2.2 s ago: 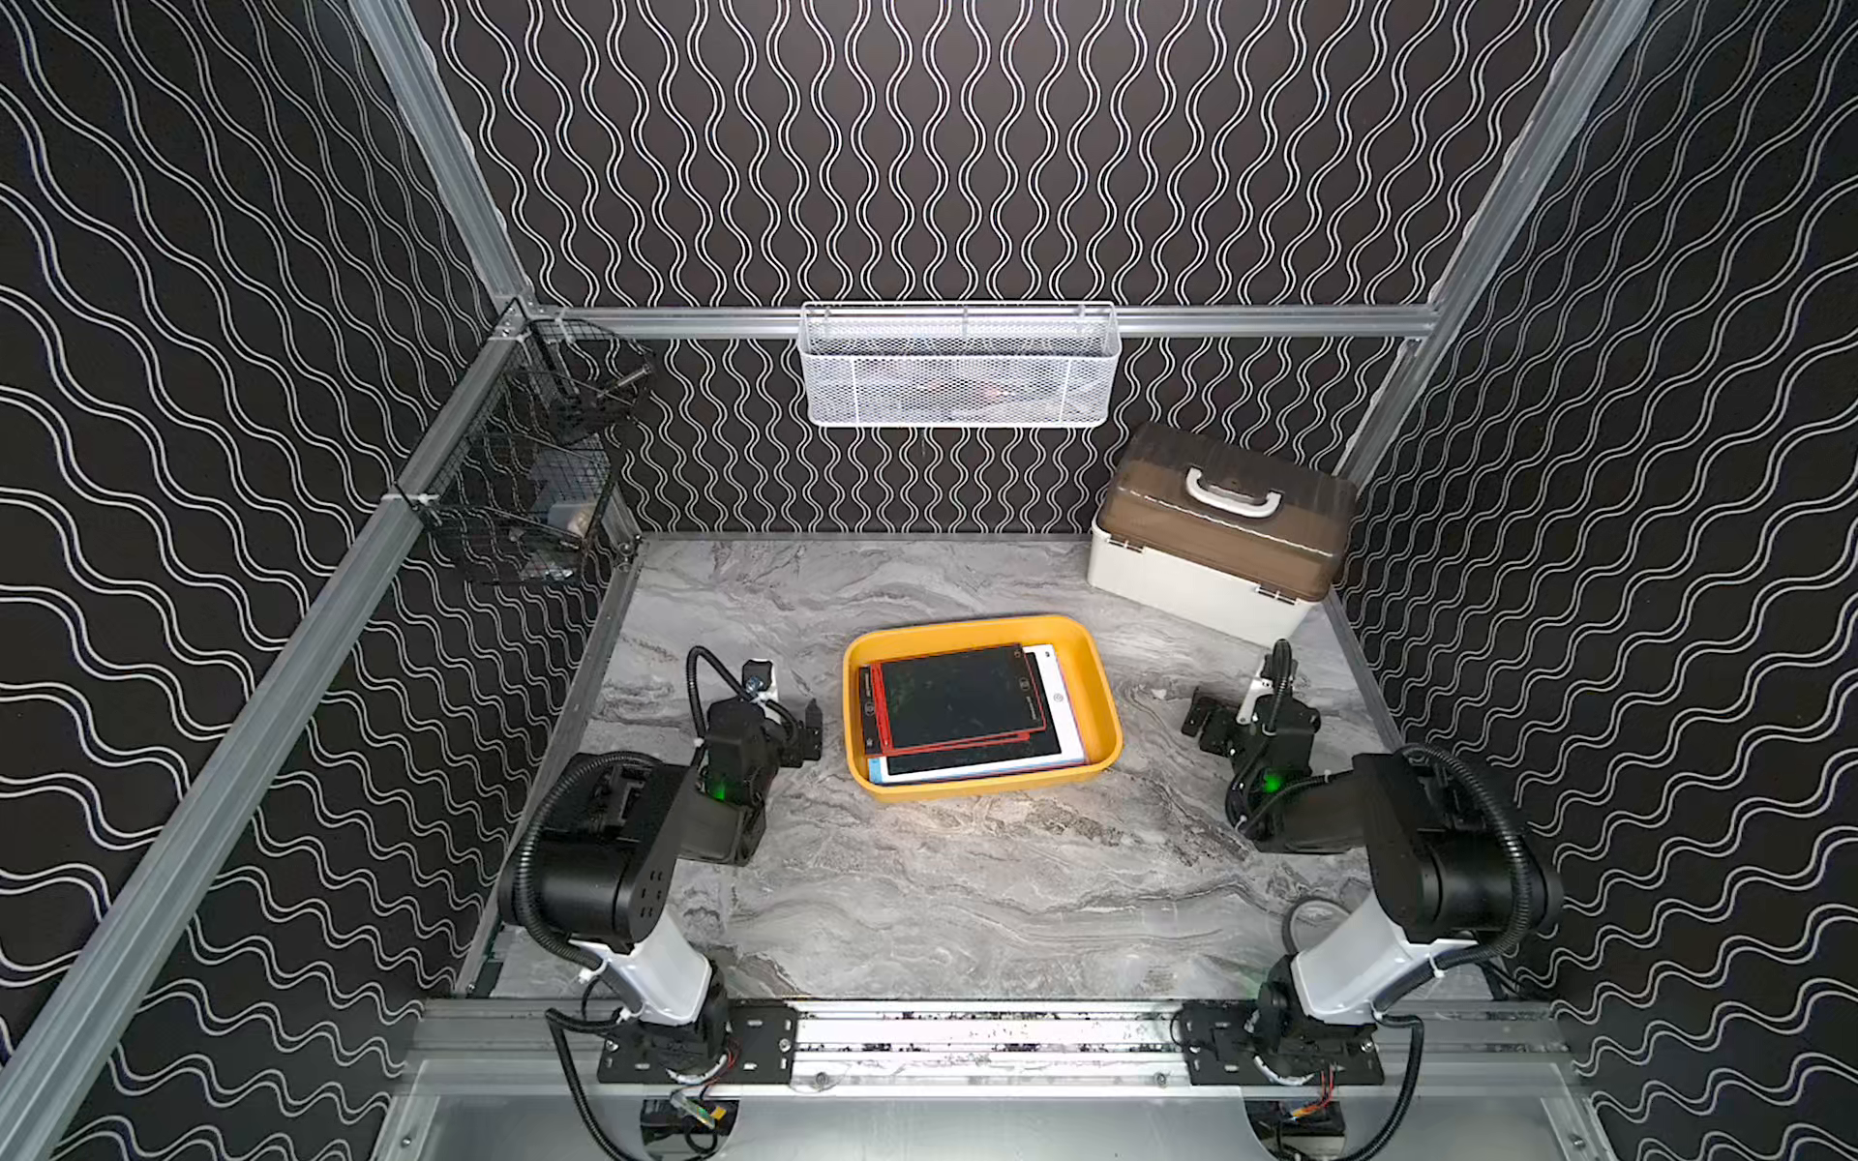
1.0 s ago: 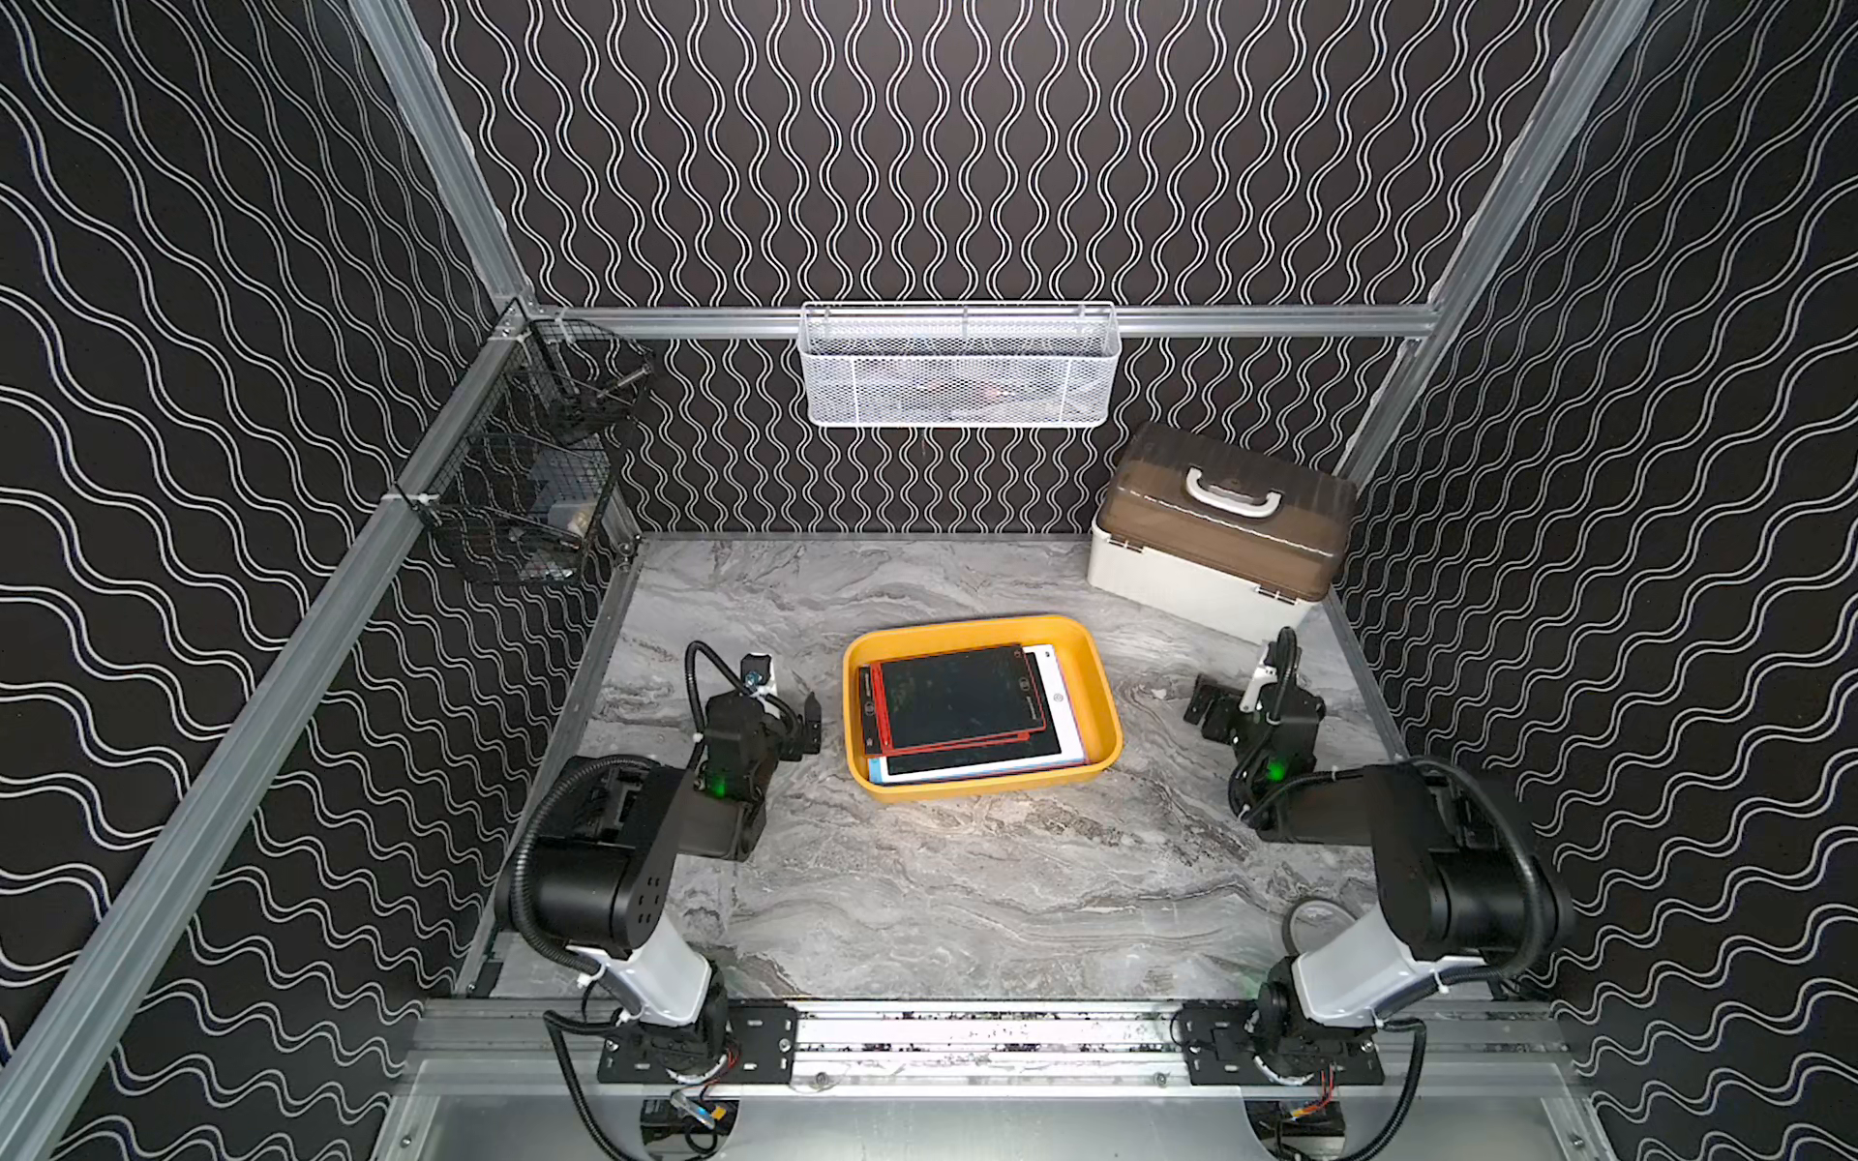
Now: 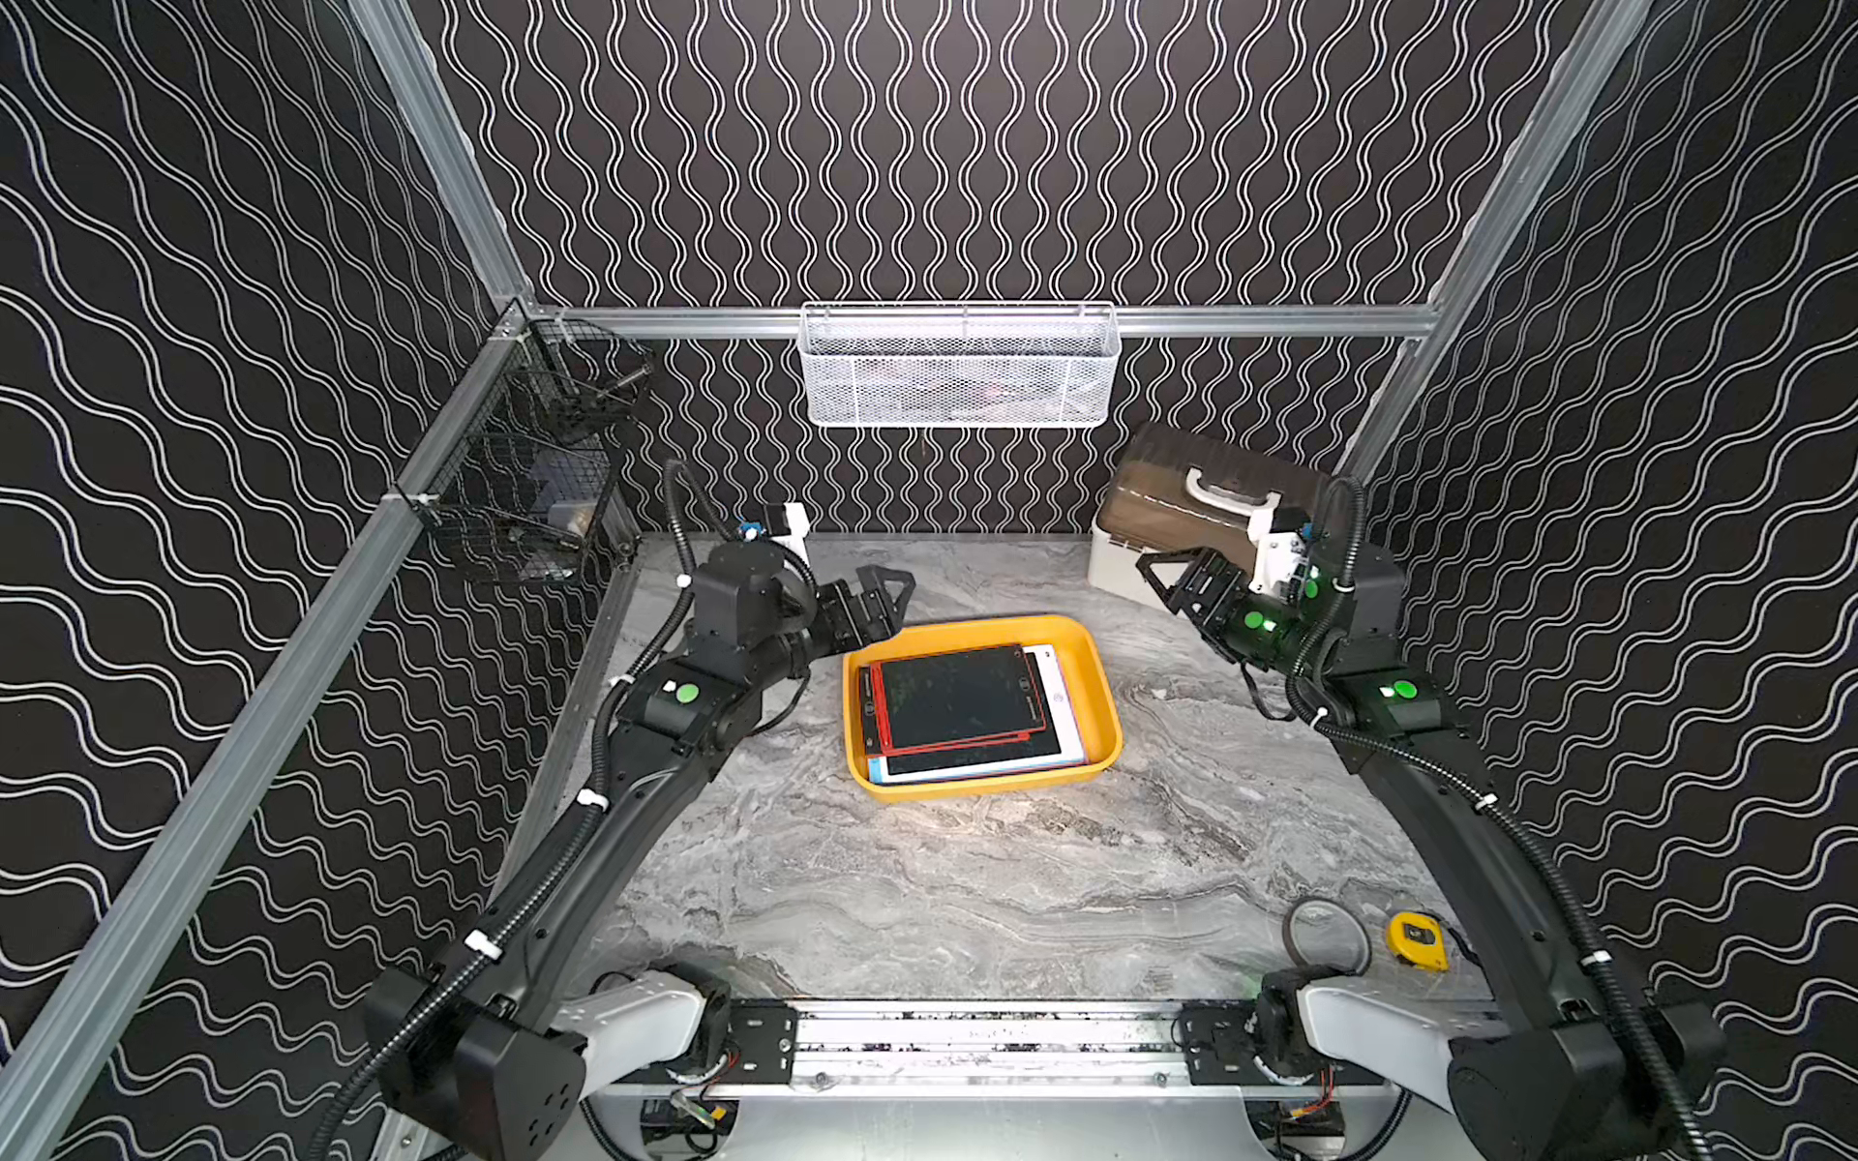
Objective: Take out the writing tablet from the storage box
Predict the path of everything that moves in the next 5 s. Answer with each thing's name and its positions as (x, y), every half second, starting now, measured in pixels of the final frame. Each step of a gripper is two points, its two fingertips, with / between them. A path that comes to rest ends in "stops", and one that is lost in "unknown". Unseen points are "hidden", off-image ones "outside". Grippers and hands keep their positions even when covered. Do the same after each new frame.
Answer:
red-framed writing tablet: (955, 700) (955, 700) (955, 700) (957, 700) (975, 699) (1011, 697) (1013, 697) (1020, 695) stops
robot's left gripper: (848, 596)/(909, 578) (861, 590)/(924, 572) (861, 695)/(924, 676) (871, 719)/(934, 696) (891, 712)/(949, 688) (943, 697)/(993, 673) (936, 683)/(991, 665) (929, 718)/(985, 700) (961, 708)/(1010, 688) (970, 684)/(1007, 669) (962, 695)/(990, 688)
robot's right gripper: (1142, 560)/(1181, 596) (1150, 569)/(1200, 615) (1132, 668)/(1197, 698) (1077, 701)/(1139, 713) (1057, 703)/(1118, 712) (1052, 691)/(1112, 700) (1065, 683)/(1130, 691) (1059, 700)/(1122, 708) (1053, 709)/(1113, 719) (1059, 680)/(1122, 691) (1082, 677)/(1148, 687)

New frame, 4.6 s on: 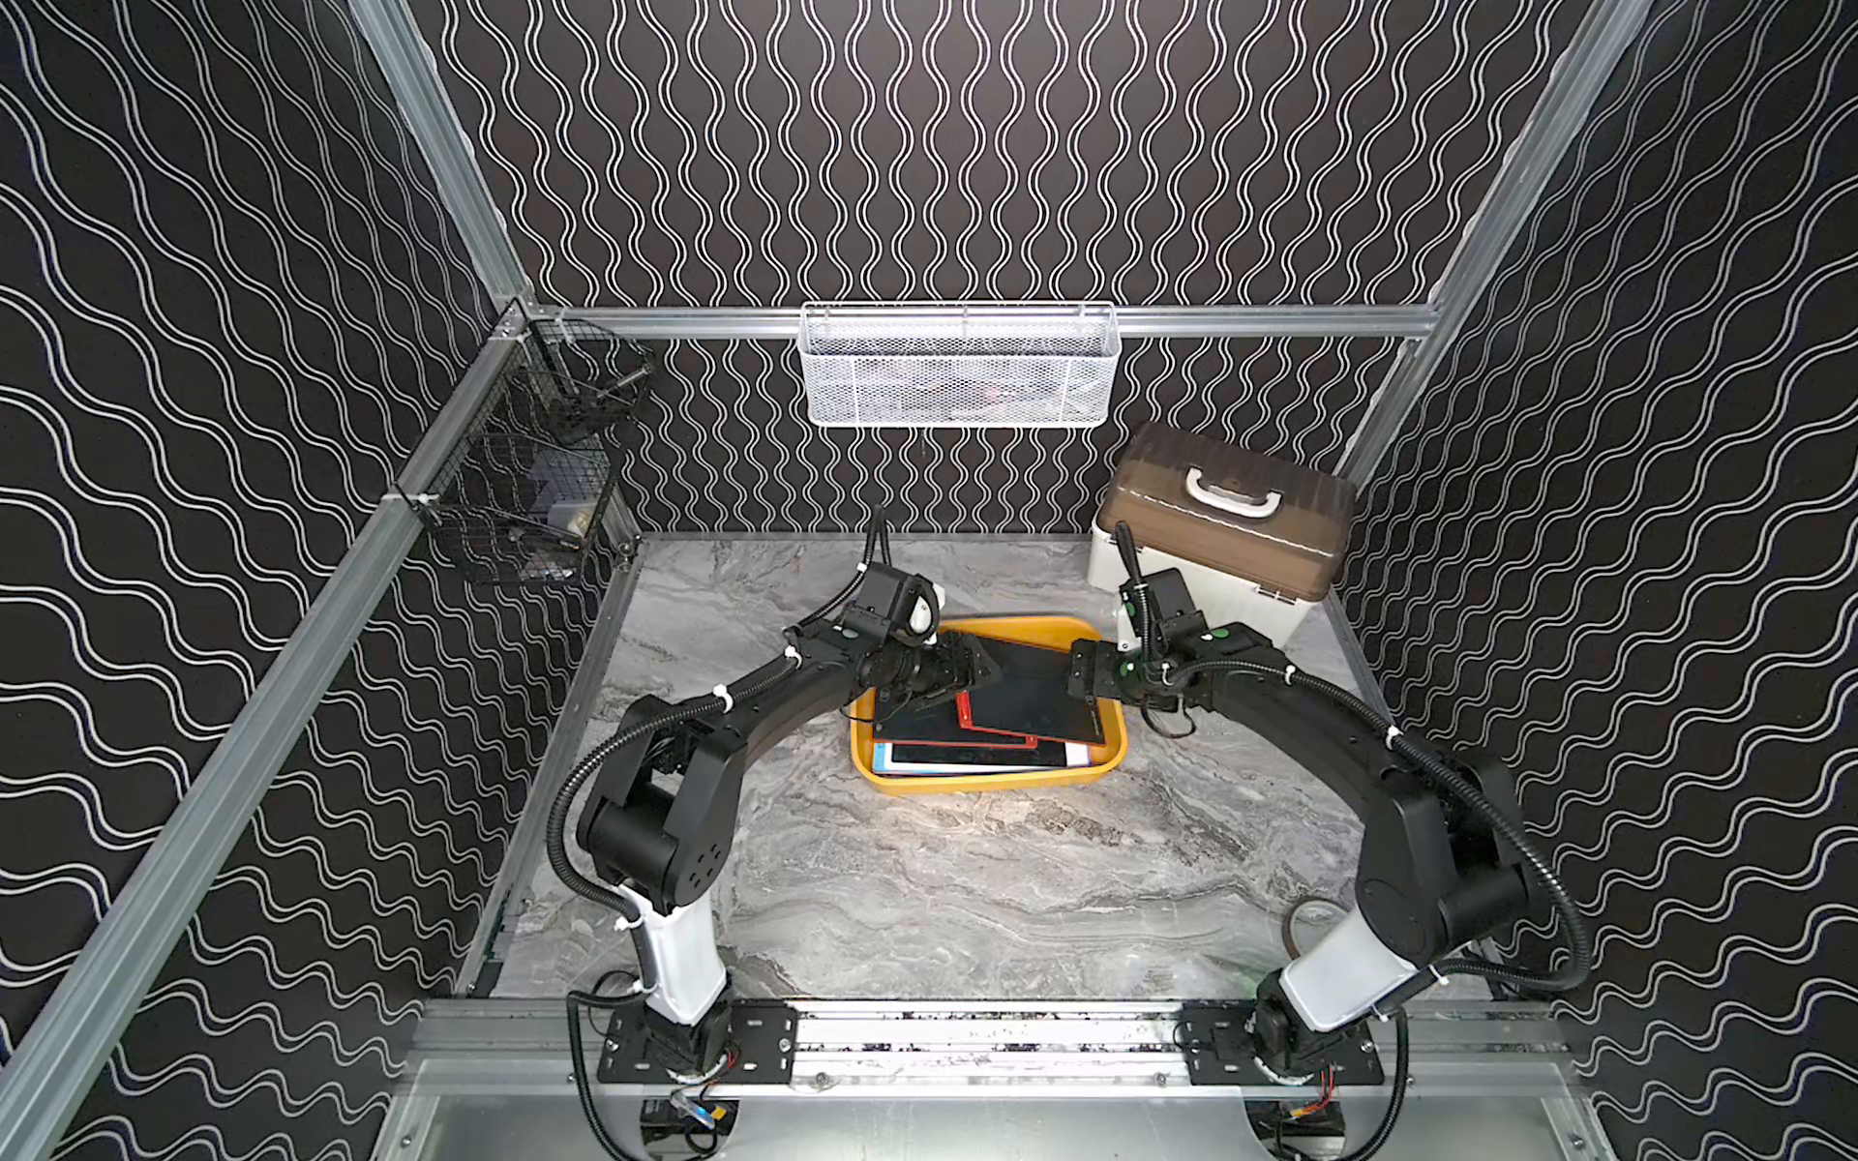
red-framed writing tablet: (1031, 688) (1031, 689) (1031, 691) (1036, 682) (1010, 647) (986, 628) (1005, 618) (1011, 611) (1020, 616) (1027, 609) (1028, 598)
robot's left gripper: (966, 688)/(1001, 675) (963, 698)/(988, 692) (963, 703)/(977, 699) (982, 685)/(982, 685) (961, 649)/(962, 648) (910, 629)/(911, 628) (923, 633)/(924, 632) (925, 627)/(926, 626) (928, 632)/(928, 631) (934, 630)/(934, 628) (939, 611)/(939, 609)
robot's right gripper: (1065, 676)/(1128, 687) (1082, 678)/(1148, 688) (1085, 668)/(1150, 683) (1094, 657)/(1158, 676) (1114, 630)/(1170, 658) (1093, 622)/(1124, 652) (1085, 621)/(1094, 647) (1095, 612)/(1095, 625) (1101, 621)/(1099, 630) (1101, 613)/(1101, 615) (1101, 596)/(1101, 598)

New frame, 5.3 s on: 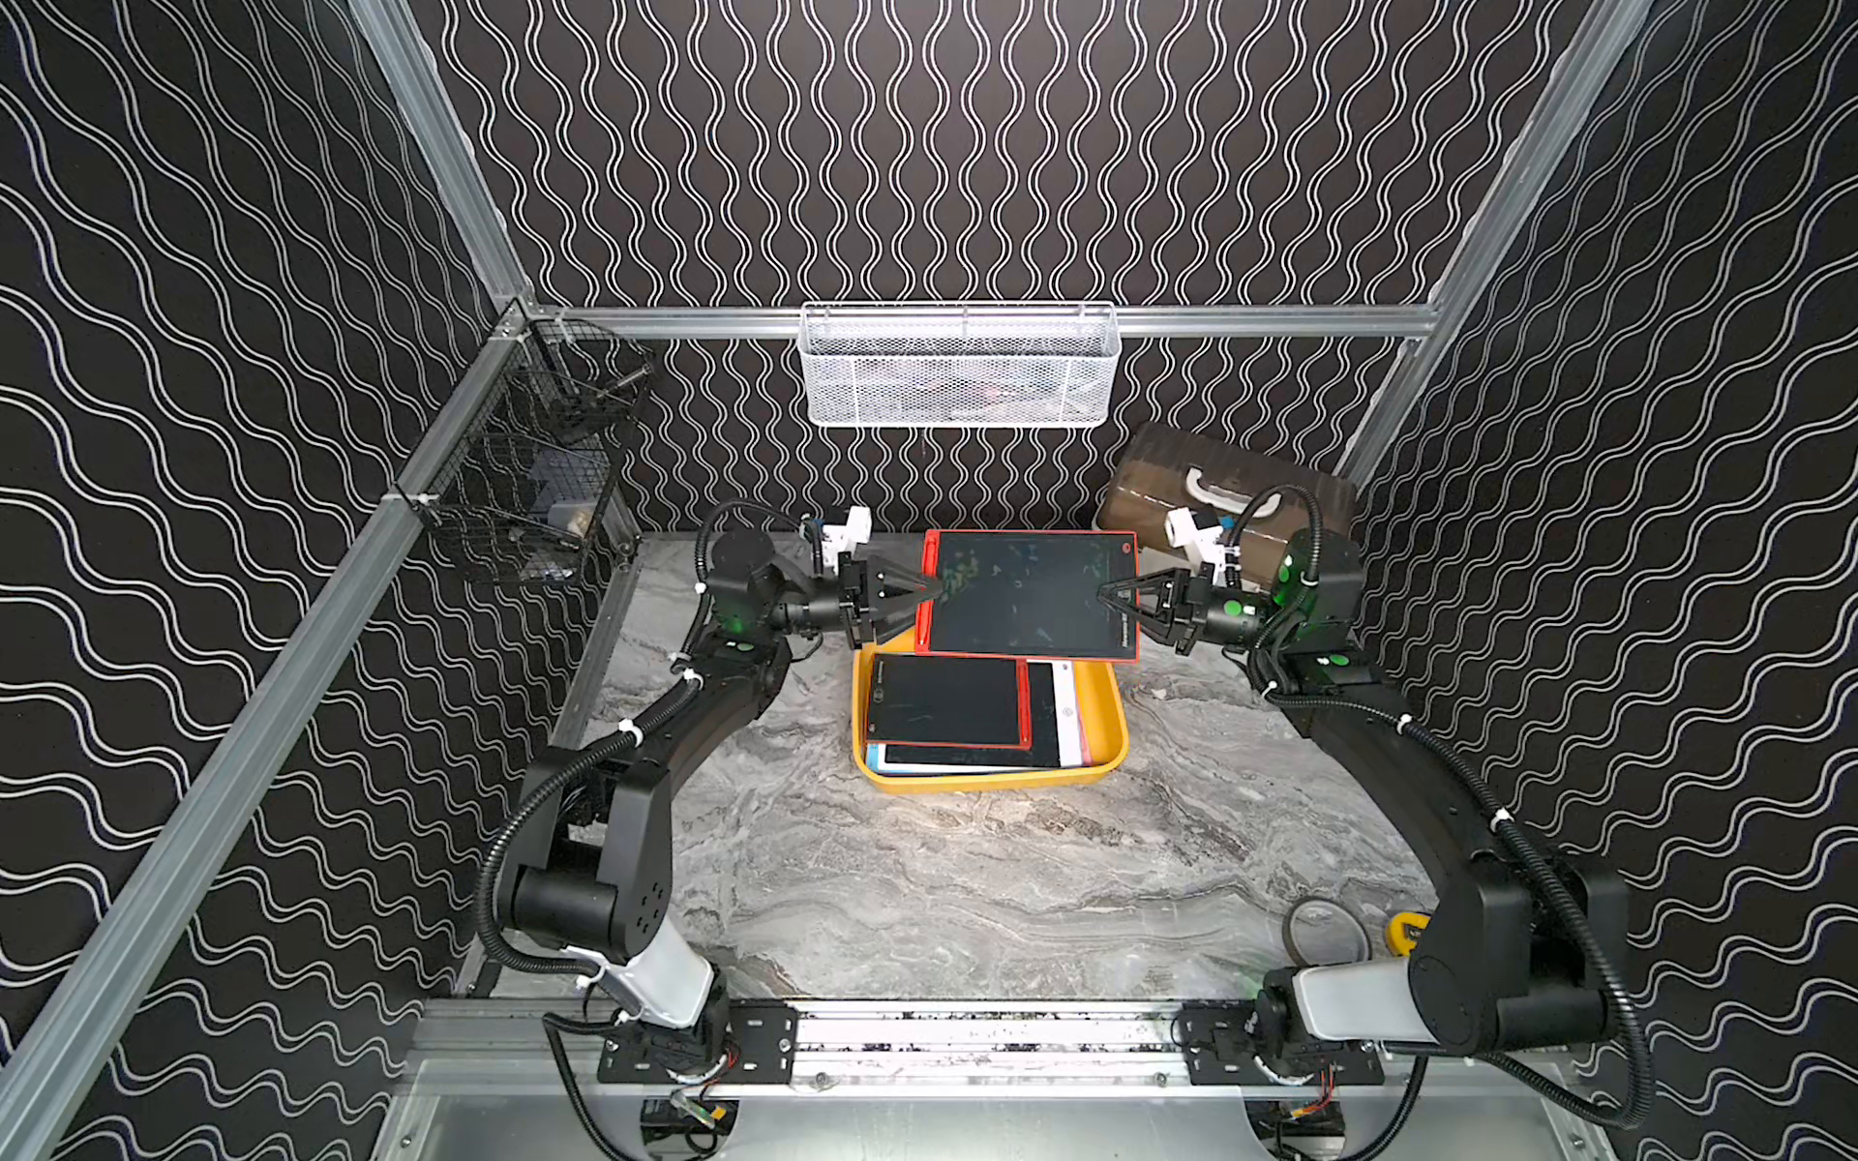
red-framed writing tablet: (1028, 592) (1045, 586) (1074, 589) (1089, 607) (1111, 607) (1145, 583) (1166, 579) (1106, 598) (942, 671) (765, 780) (685, 834)
red-framed writing tablet: (949, 700) (949, 700) (949, 700) (949, 700) (970, 694) (1036, 692) (1089, 702) stops
yellow storage box: (990, 702) (990, 702) (990, 702) (990, 702) (1010, 694) (1070, 696) (1114, 717) stops
white-framed writing tablet: (978, 711) (978, 711) (978, 711) (978, 711) (999, 704) (1062, 706) (1109, 726) stops
robot's left gripper: (938, 603)/(938, 588) (867, 612)/(897, 576) (780, 719)/(836, 684) (804, 774)/(862, 742) (872, 769)/(914, 753) (969, 732)/(985, 729) (965, 734)/(1004, 729) (862, 697)/(936, 690) (755, 716)/(841, 707) (718, 736)/(806, 725) (693, 775)/(782, 768)
robot's right gripper: (1100, 591)/(1100, 593) (1111, 585)/(1112, 587) (1129, 585)/(1131, 588) (1142, 602)/(1144, 604) (1162, 612)/(1164, 614) (1202, 576)/(1205, 578) (1216, 582)/(1219, 584) (1185, 584)/(1188, 586) (984, 662)/(987, 664) (801, 771)/(805, 772) (722, 830)/(725, 831)

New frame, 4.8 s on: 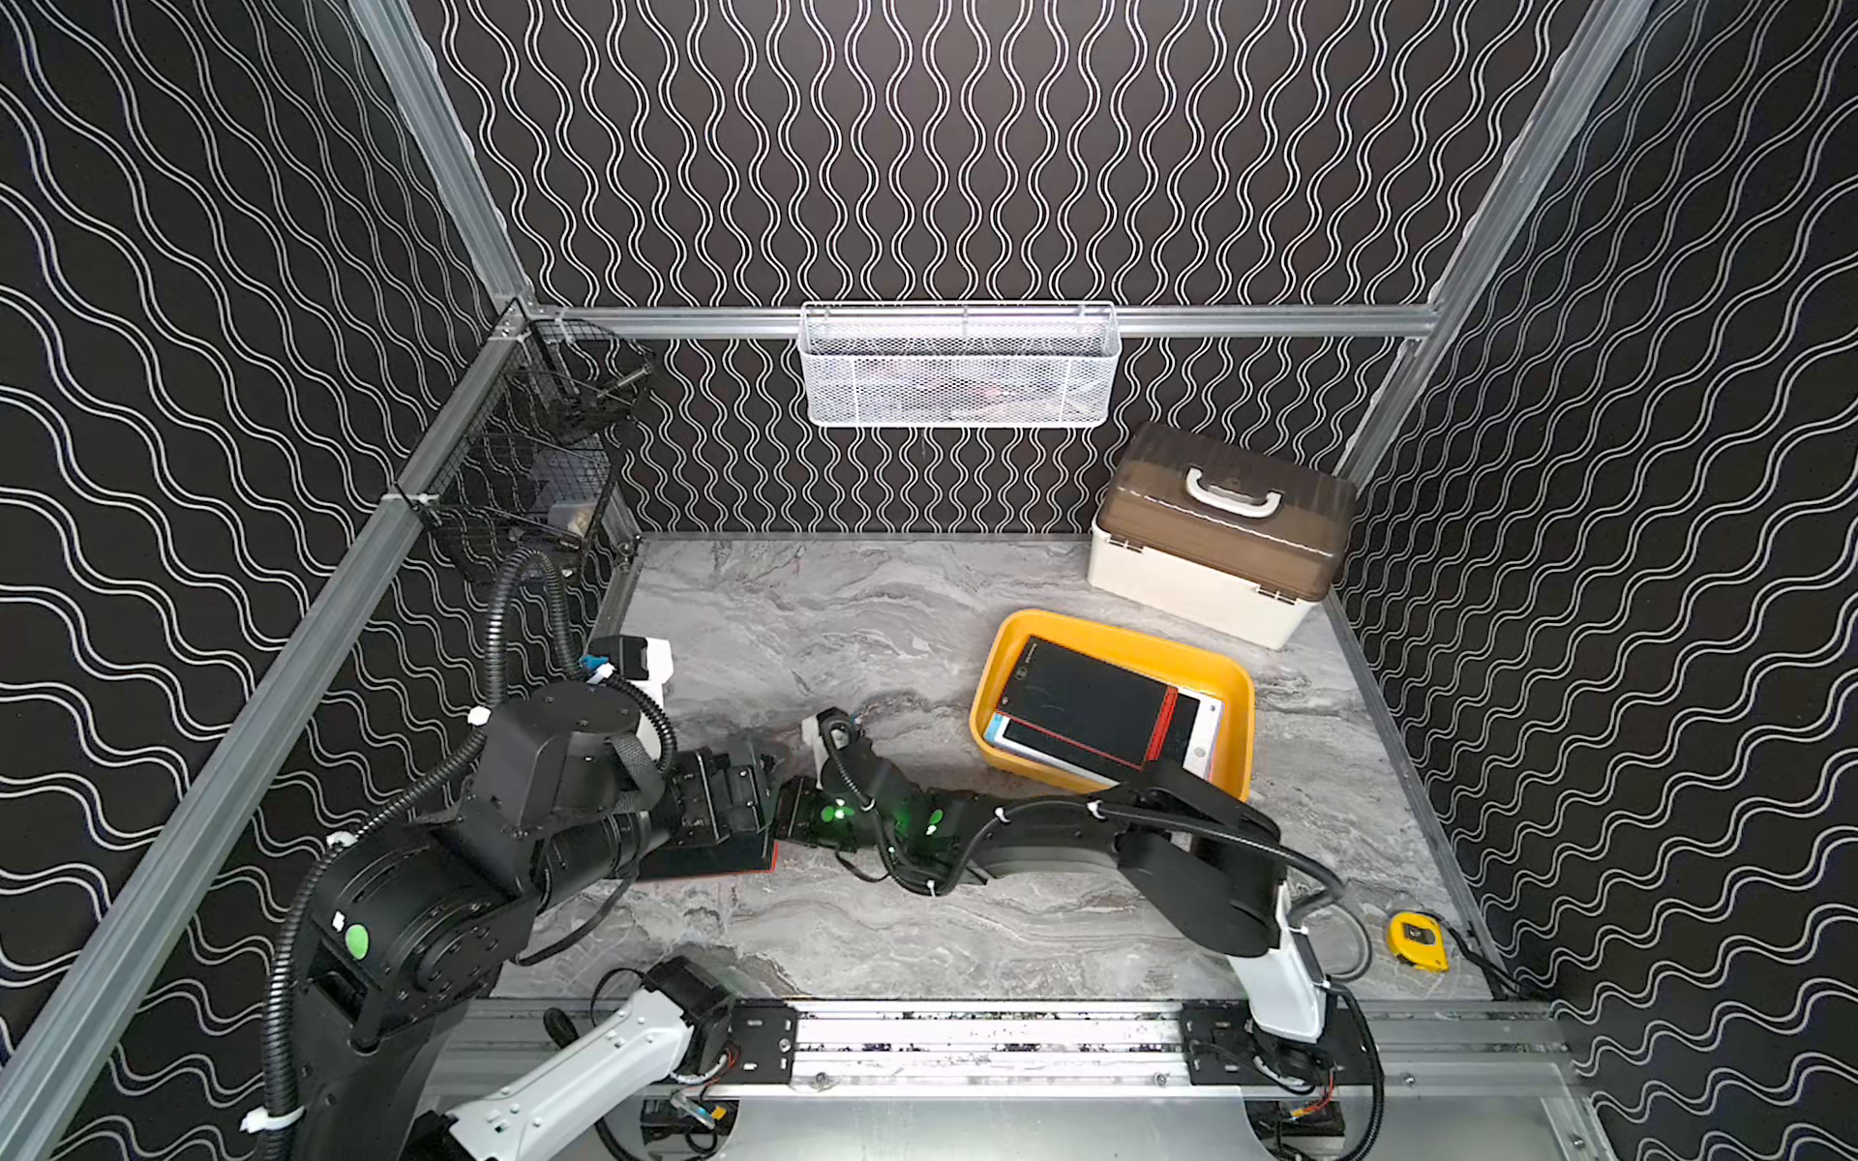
red-framed writing tablet: (697, 819) (666, 858) (636, 898) stops
robot's left gripper: (702, 761)/(791, 753) (692, 786)/(780, 781) (675, 800)/(765, 795) (668, 810)/(759, 803) (669, 812)/(759, 805) (666, 811)/(756, 804) (658, 797)/(751, 792) (705, 735)/(795, 731) (842, 690)/(920, 685) (952, 687)/(1024, 692) (999, 697)/(1063, 714)
robot's right gripper: (751, 804)/(754, 805) (703, 861)/(705, 862) (685, 884)/(688, 886) (692, 898)/(705, 904) (692, 895)/(715, 904) (685, 898)/(726, 910) (720, 883)/(773, 895) (795, 756)/(864, 762) (1142, 640)/(1223, 680) (1196, 694)/(1274, 739) (1225, 715)/(1290, 768)

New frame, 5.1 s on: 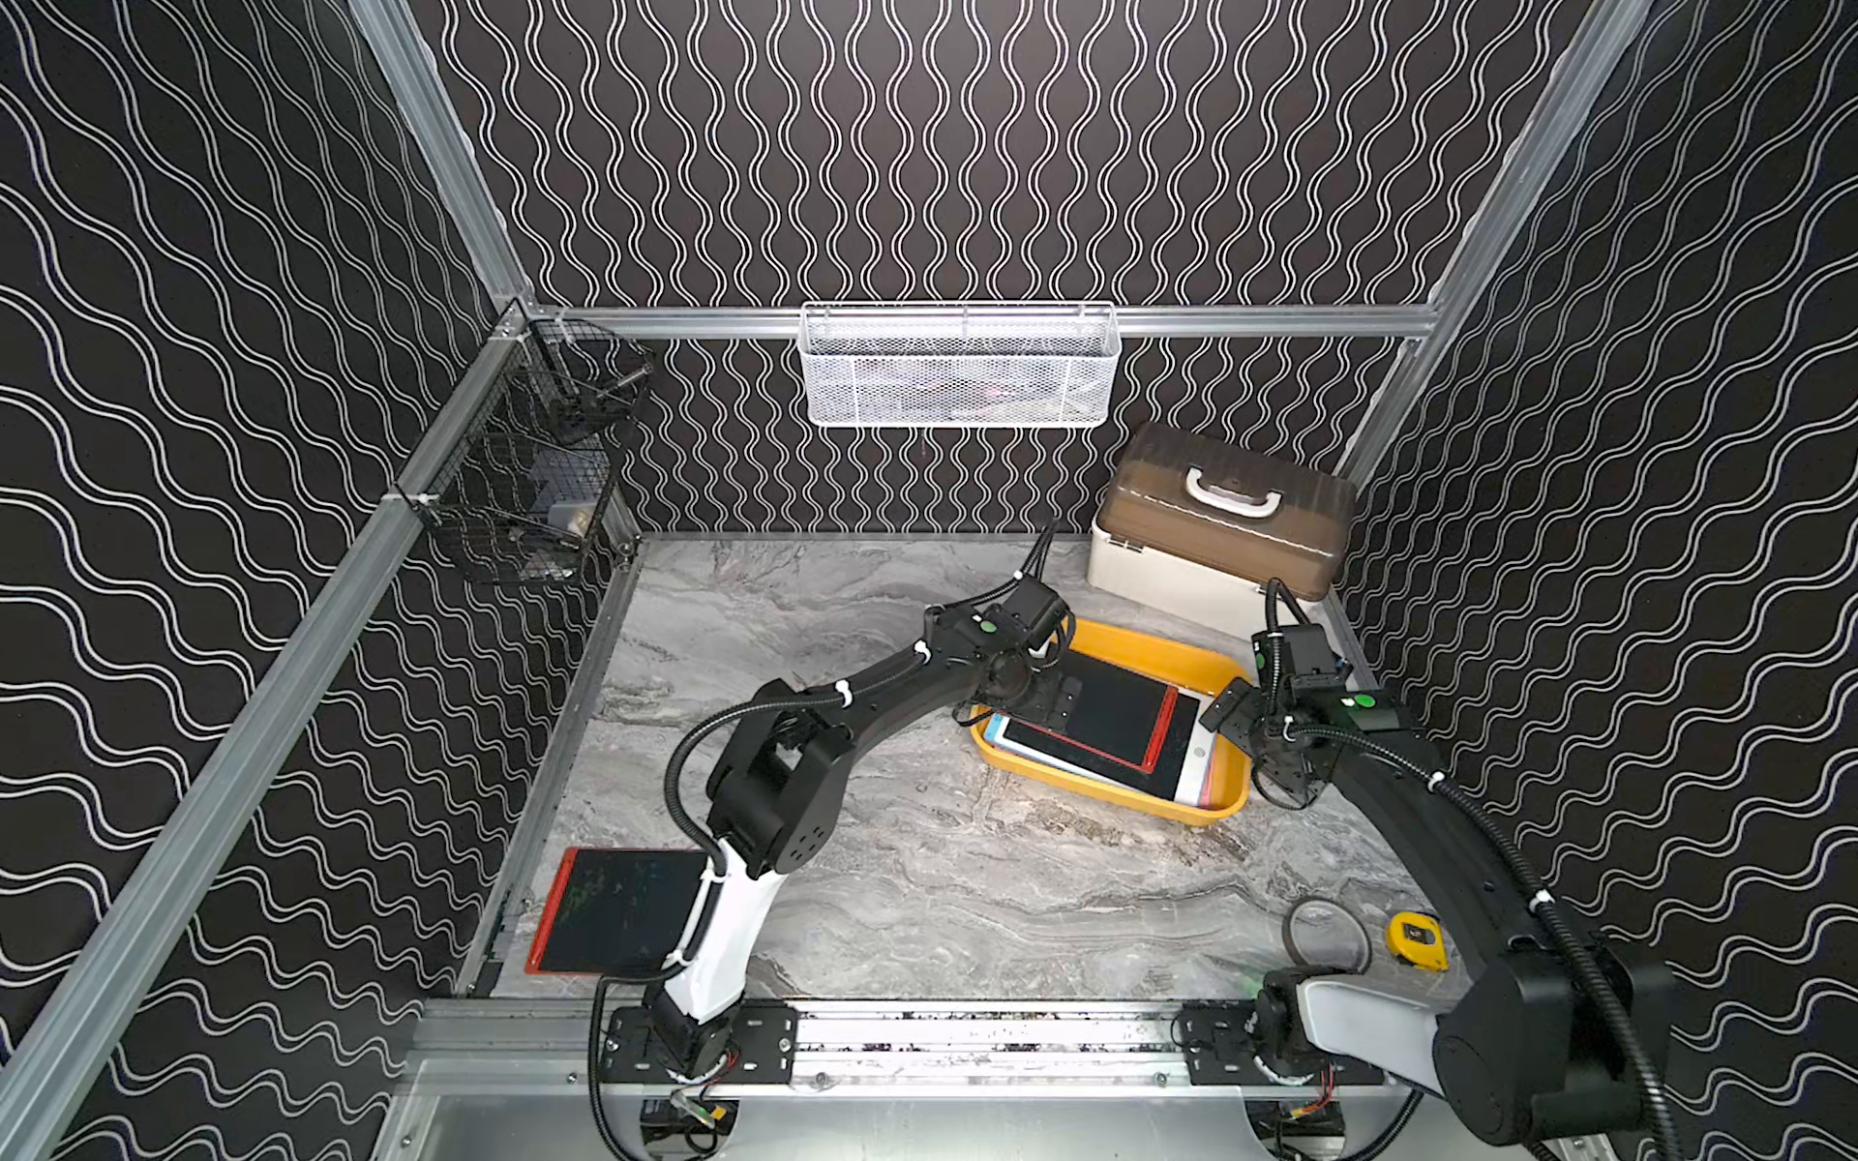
red-framed writing tablet: (1089, 702) (1089, 702) (1091, 705) (1094, 707) (1098, 713) (1104, 722) (1119, 725) (1148, 723) stops
robot's left gripper: (1002, 694)/(1066, 713) (1013, 672)/(1073, 695) (1018, 673)/(1078, 696) (1012, 672)/(1071, 697) (1049, 692)/(1110, 706) (1015, 690)/(1077, 711) (1037, 706)/(1098, 722) (1066, 724)/(1128, 733) (1091, 733)/(1151, 734) (1053, 701)/(1115, 703) (1054, 711)/(1113, 716)
robot's right gripper: (1222, 719)/(1288, 771) (1220, 731)/(1285, 783) (1196, 727)/(1257, 776) (1196, 724)/(1257, 773) (1187, 722)/(1246, 770) stops

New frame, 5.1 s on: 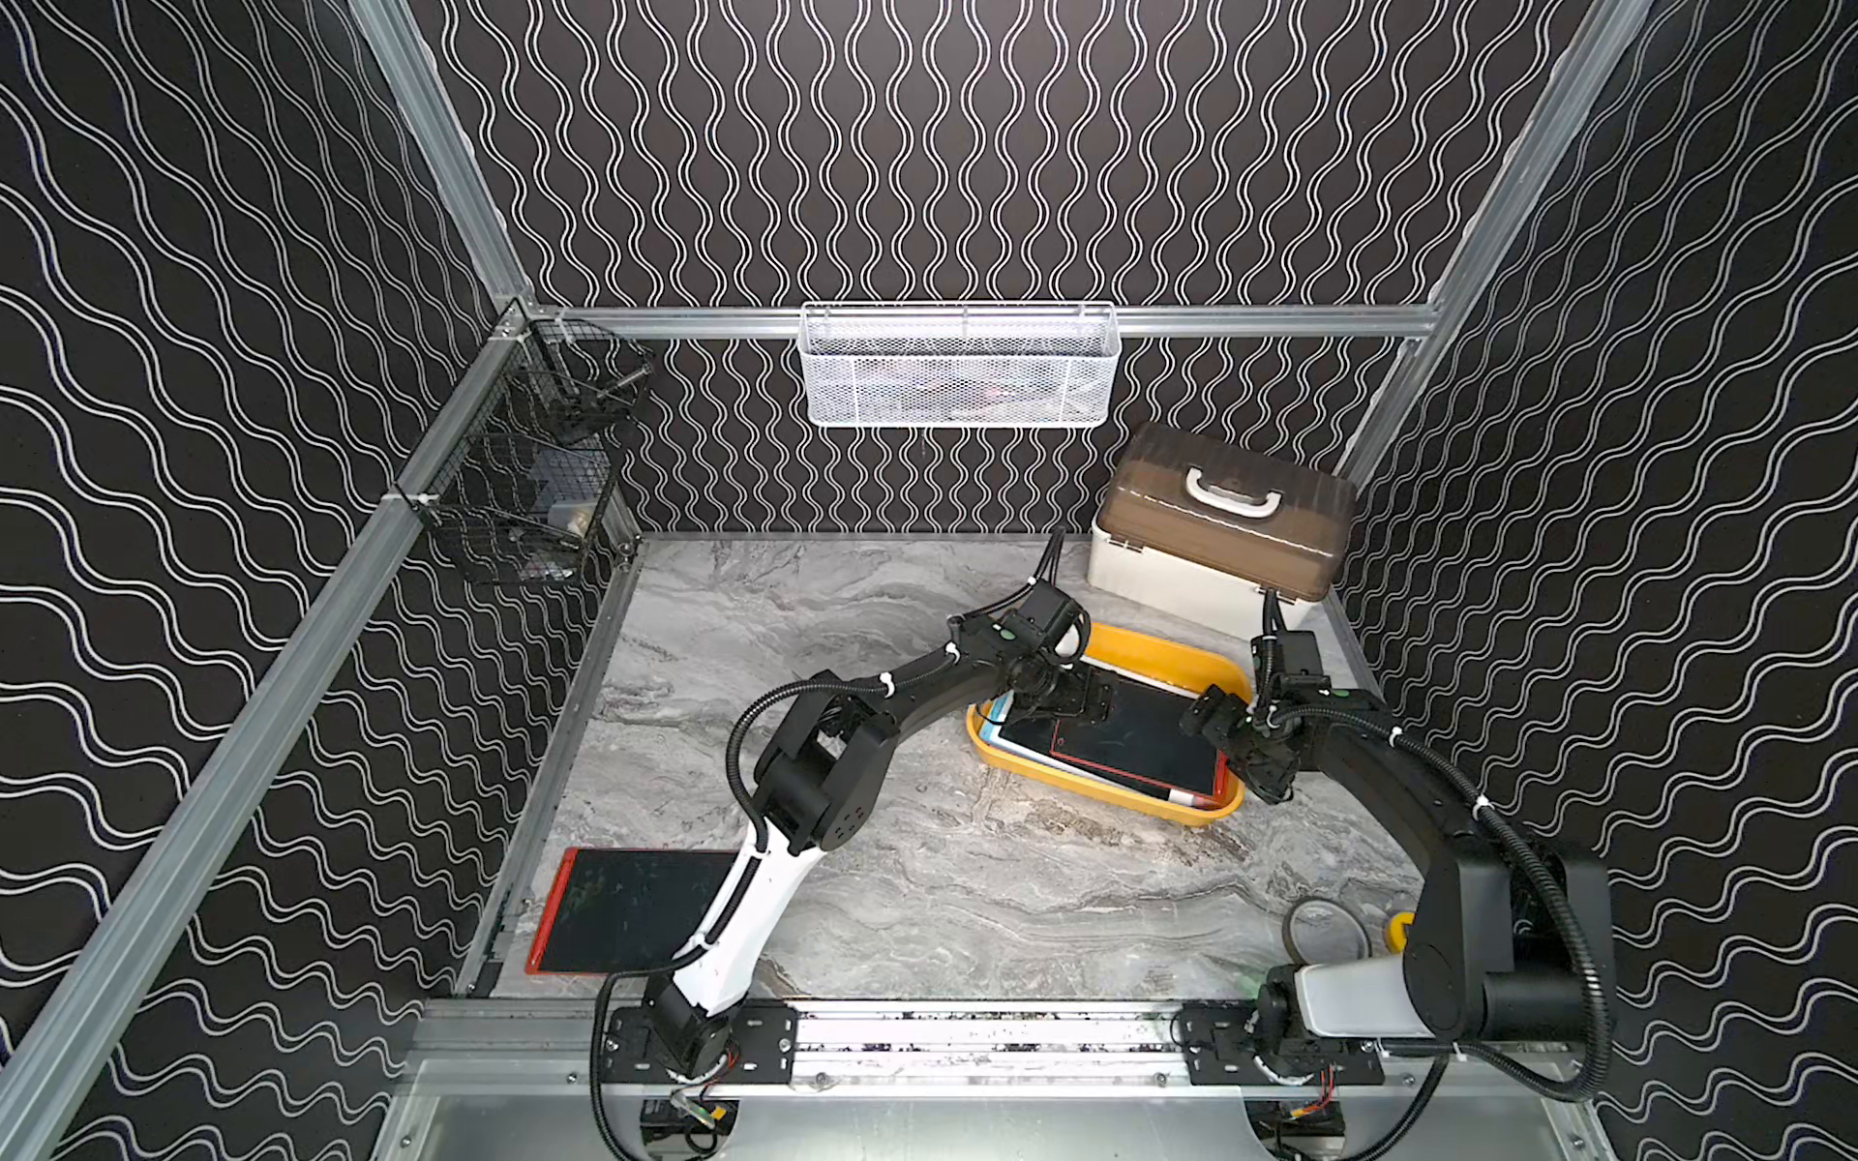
red-framed writing tablet: (1141, 734) (1143, 733) (1150, 728) (1153, 725) (1153, 722) (1155, 718) (1097, 662) (1054, 617) (1046, 605) (1055, 602) (1057, 617)
robot's left gripper: (1061, 712)/(1120, 715) (1071, 711)/(1131, 707) (1101, 699)/(1149, 678) (1085, 689)/(1122, 681) (1090, 696)/(1099, 694) (1111, 701)/(1113, 701) (1058, 642)/(1060, 641) (978, 603)/(980, 601) stops
robot's right gripper: (1183, 727)/(1239, 776) (1186, 731)/(1242, 778) (1193, 703)/(1250, 752) (1203, 700)/(1260, 750) (1217, 697)/(1274, 750) (1222, 691)/(1281, 744) (1212, 662)/(1271, 712) (1171, 623)/(1183, 666) (1139, 602)/(1126, 632) (1113, 605)/(1111, 619) (1111, 639)/(1112, 652)

